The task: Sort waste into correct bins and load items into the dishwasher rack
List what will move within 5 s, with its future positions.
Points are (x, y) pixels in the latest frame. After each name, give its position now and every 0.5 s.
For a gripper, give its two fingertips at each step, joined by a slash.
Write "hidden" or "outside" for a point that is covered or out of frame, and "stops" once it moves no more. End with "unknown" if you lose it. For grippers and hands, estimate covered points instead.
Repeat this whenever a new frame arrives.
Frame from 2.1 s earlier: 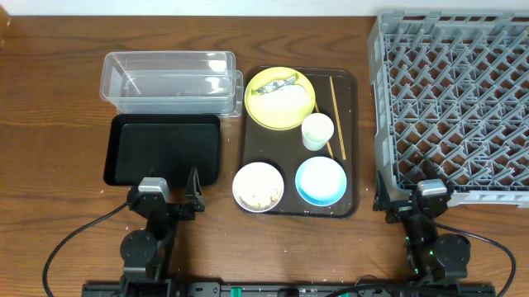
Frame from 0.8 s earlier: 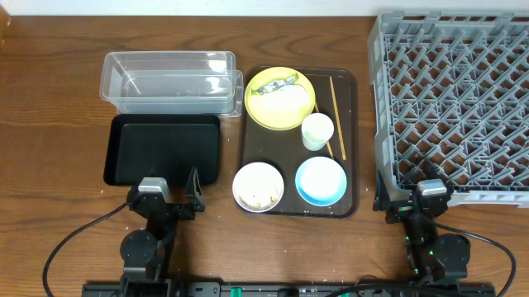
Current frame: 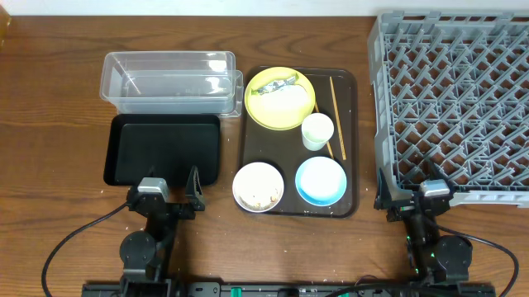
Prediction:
snack wrapper: (275, 85) (275, 85) (275, 85) (275, 85) (275, 85) (275, 85) (275, 85) hidden (273, 74) (207, 74) (176, 78)
crumpled white napkin: (283, 99) (283, 99) (283, 99) (283, 99) (283, 99) (283, 99) (284, 98) (287, 93) (290, 77) (223, 70) hidden
robot's left gripper: (154, 166)/(194, 169) (151, 139)/(196, 147) (185, 78)/(227, 94) (253, 44)/(284, 69) (262, 53)/(290, 77) (265, 72)/(289, 93) (281, 76)/(296, 91) (285, 88)/(291, 93) (288, 77)/(289, 77) (222, 62)/(223, 62) (172, 62)/(201, 64)
robot's right gripper: (381, 170)/(427, 164) (395, 160)/(448, 152) (386, 121)/(437, 106) (375, 106)/(421, 91) (378, 120)/(425, 108) (378, 123)/(425, 111) (380, 123)/(426, 112) (380, 123)/(427, 112) (380, 120)/(427, 109) stops

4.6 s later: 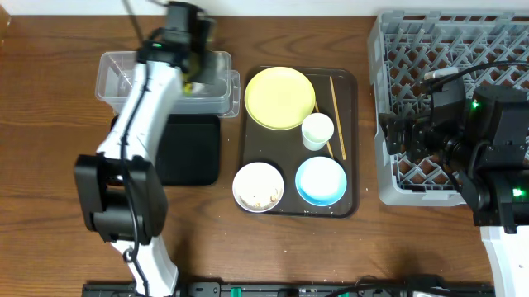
snack wrapper: (191, 74) (173, 78) (155, 82) (144, 85) stops
crumpled white napkin: (207, 69) hidden hidden hidden hidden (188, 91) stops
pale pink bowl: (258, 187) (258, 187) (258, 187) (258, 187) (258, 187) (258, 187) (247, 179) (230, 164) (198, 151) (187, 139) (174, 128)
rice leftovers: (259, 191) (259, 191) (259, 191) (259, 191) (259, 191) (259, 191) (247, 182) (229, 169) (195, 158) (183, 159) (173, 161)
robot's left gripper: (201, 61)/(202, 62) (172, 64)/(202, 66) (217, 70)/(247, 77) (249, 138)/(277, 141) (273, 166)/(290, 166) (275, 171)/(291, 171) (285, 178)/(286, 178) (281, 168)/(282, 168) (212, 140)/(213, 140) (176, 133)/(176, 132) (160, 118)/(160, 118)
robot's right gripper: (381, 116)/(428, 105) (381, 116)/(428, 105) (381, 116)/(428, 104) (381, 119)/(428, 107) (380, 123)/(427, 112) stops

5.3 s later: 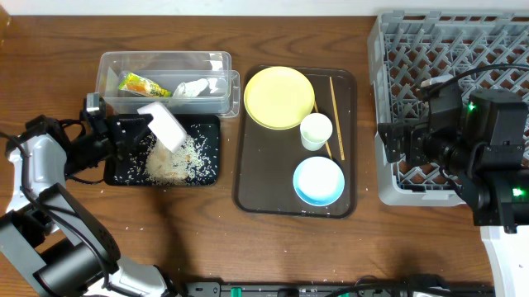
pale pink bowl: (163, 126) (160, 123) (164, 124) (232, 146) (257, 163) (267, 169) stops
white cup: (316, 131) (316, 131) (316, 131) (316, 131) (316, 131) (316, 132) (316, 133) (316, 133) (306, 125) (290, 111) (279, 103)
robot's left gripper: (149, 117)/(149, 117) (145, 113)/(145, 113) (150, 112)/(150, 111) (245, 139)/(246, 139) (284, 168)/(286, 168) (283, 169)/(302, 173) (297, 123)/(315, 128) (305, 128)/(306, 129) (286, 112)/(286, 112) (269, 105)/(269, 105) (270, 107)/(270, 107)
robot's right gripper: (380, 126)/(426, 116) (380, 126)/(426, 116) (380, 126)/(426, 116) (380, 126)/(426, 116) (380, 128)/(426, 118) (380, 129)/(426, 118) (380, 128)/(426, 118) (380, 129)/(426, 119) (343, 108)/(373, 93) (330, 110)/(345, 84) (309, 123)/(316, 91)

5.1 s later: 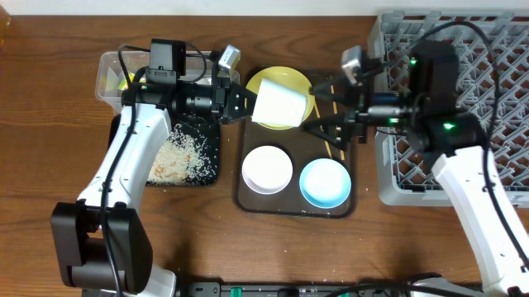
white cup: (279, 103) (278, 102) (277, 101) (300, 100) (386, 110) (432, 160) (429, 171) (422, 168) (412, 167) (406, 166) (407, 166)
robot's left gripper: (270, 107)/(270, 107) (269, 107)/(269, 106) (269, 107)/(269, 106) (270, 108)/(270, 106) (268, 105)/(271, 103) (256, 109)/(265, 106) (243, 119)/(256, 116) (242, 119)/(255, 116) (242, 119)/(255, 116) (242, 119)/(255, 116) (210, 116)/(228, 116)
robot's right gripper: (301, 125)/(308, 92) (286, 118)/(291, 94) (281, 116)/(284, 97) (299, 107)/(305, 94) (395, 117)/(413, 121) (426, 160)/(450, 168) (422, 168)/(446, 177) (413, 162)/(442, 173) (399, 163)/(425, 171) (395, 151)/(426, 159) (351, 133)/(379, 130)

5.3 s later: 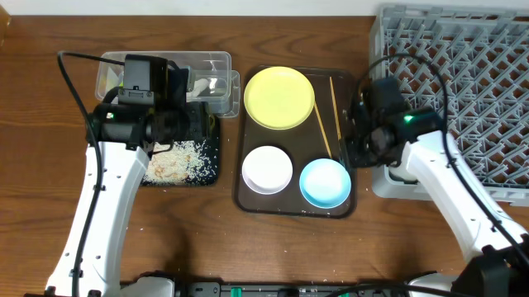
light blue bowl: (325, 183) (325, 183) (325, 183) (335, 155) (379, 101) (423, 47) (429, 37) (426, 39) (420, 44) (408, 58) (401, 68)
robot's right gripper: (342, 160)/(362, 157) (343, 175)/(358, 173) (341, 181)/(349, 179) (360, 151)/(360, 151) (444, 66)/(444, 66) (450, 47)/(450, 47) (442, 51)/(442, 51) (446, 51)/(446, 51) (436, 51)/(436, 51) (400, 61)/(417, 61) (358, 76)/(387, 67)

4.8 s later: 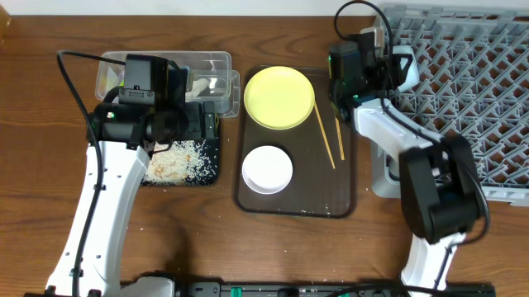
pale pink bowl: (267, 170) (267, 170) (267, 170) (307, 133) (392, 96) (445, 83) (434, 98) (419, 111) (408, 122) hidden (405, 122)
robot's right gripper: (385, 61)/(409, 58) (295, 111)/(323, 105) (282, 166)/(293, 165) (321, 149)/(321, 149) (465, 91)/(465, 91) (457, 92)/(457, 92) (447, 101)/(447, 101) (427, 110)/(431, 109) (386, 109)/(415, 103) (312, 79)/(339, 77) (300, 117)/(316, 123)

